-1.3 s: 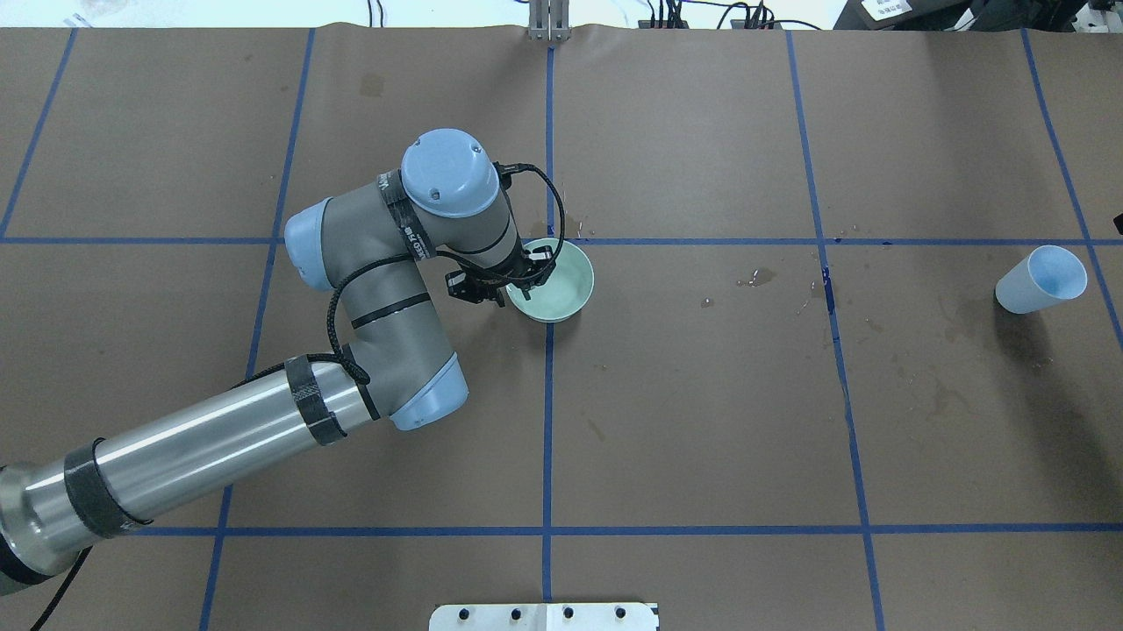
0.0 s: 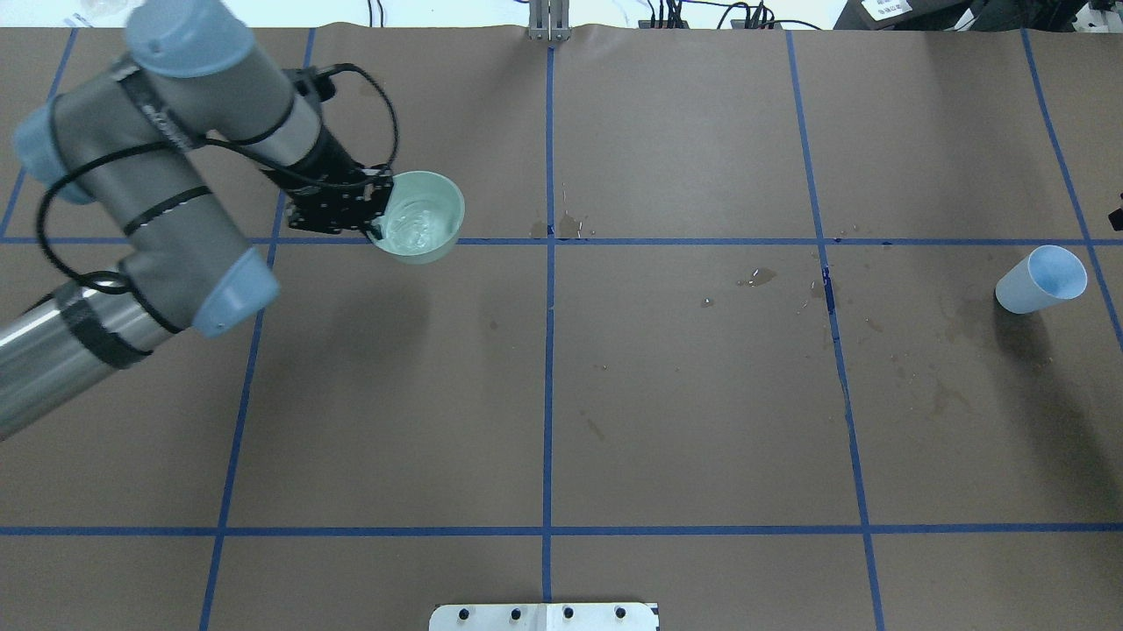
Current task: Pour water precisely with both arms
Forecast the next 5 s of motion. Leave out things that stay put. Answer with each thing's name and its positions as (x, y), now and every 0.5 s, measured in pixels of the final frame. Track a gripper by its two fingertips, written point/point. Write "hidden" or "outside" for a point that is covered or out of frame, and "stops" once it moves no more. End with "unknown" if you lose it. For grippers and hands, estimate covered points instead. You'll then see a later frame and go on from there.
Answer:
pale green bowl: (416, 217) (270, 275) (124, 332) (77, 357) stops
robot's left gripper: (379, 237)/(380, 236) (166, 283)/(168, 283) (59, 347)/(61, 347) (30, 367)/(32, 367) outside/(36, 349) outside/(25, 300) outside outside outside outside outside
robot's right gripper: (1114, 224)/outside (1115, 229)/outside (1117, 234)/outside (1119, 237)/outside outside outside outside outside outside outside outside

